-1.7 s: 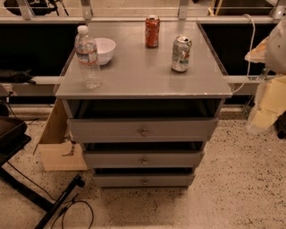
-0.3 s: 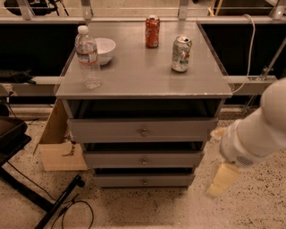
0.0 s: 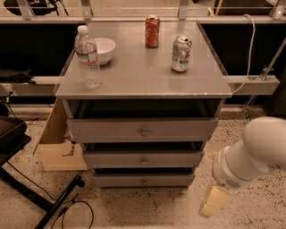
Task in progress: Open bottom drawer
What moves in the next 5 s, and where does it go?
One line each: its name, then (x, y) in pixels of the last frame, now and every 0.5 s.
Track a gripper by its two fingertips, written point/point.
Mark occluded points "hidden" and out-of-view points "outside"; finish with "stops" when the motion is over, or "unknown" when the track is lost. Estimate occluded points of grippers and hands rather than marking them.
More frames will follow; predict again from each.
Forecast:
robot gripper with yellow fingers: (208, 155)/(203, 215) (205, 166)/(198, 222) (199, 172)/(194, 225) (191, 174)/(190, 223) (184, 173)/(185, 214) (182, 174)/(183, 214) (180, 176)/(182, 214) (177, 176)/(180, 213) (174, 174)/(177, 210) (170, 173)/(174, 206) (169, 172)/(171, 203)

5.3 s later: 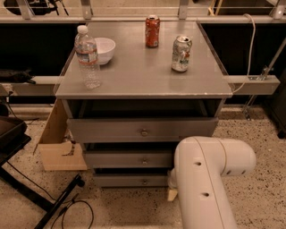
gray drawer with round knob: (144, 178) (144, 179) (144, 181) (144, 182) (144, 182) (144, 182) (144, 182) (144, 183) (145, 185) (145, 186) (145, 187)
robot gripper with yellow fingers: (168, 172)/(170, 201) (168, 174)/(170, 197) (169, 176)/(170, 194) (169, 177)/(171, 192) (169, 178)/(171, 191) (170, 179)/(172, 190) (170, 180)/(172, 189) (171, 182)/(173, 191) (172, 184)/(175, 193) (175, 188)/(177, 196) (176, 190)/(178, 199)

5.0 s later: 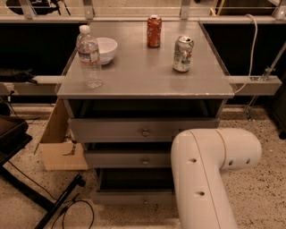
robot gripper with yellow fingers: (176, 190)/(178, 199) (176, 190)/(178, 200) (176, 190)/(178, 201) (176, 190)/(178, 202) (176, 190)/(178, 203) (177, 191)/(180, 210) (181, 193)/(182, 221) (181, 195)/(183, 216) (182, 197)/(184, 212) (182, 199)/(184, 210) (182, 199)/(184, 210)

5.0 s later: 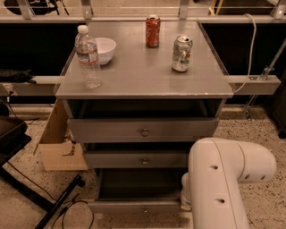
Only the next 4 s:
gray drawer with round knob: (145, 191) (145, 192) (145, 194) (145, 196) (145, 198) (145, 200) stops
robot gripper with yellow fingers: (182, 199)/(184, 210) (182, 199)/(184, 210) (183, 203)/(185, 214) (185, 207)/(187, 218) (187, 211)/(189, 223) (188, 215)/(190, 226) (188, 217)/(190, 227) (188, 216)/(190, 227) (188, 214)/(190, 227)

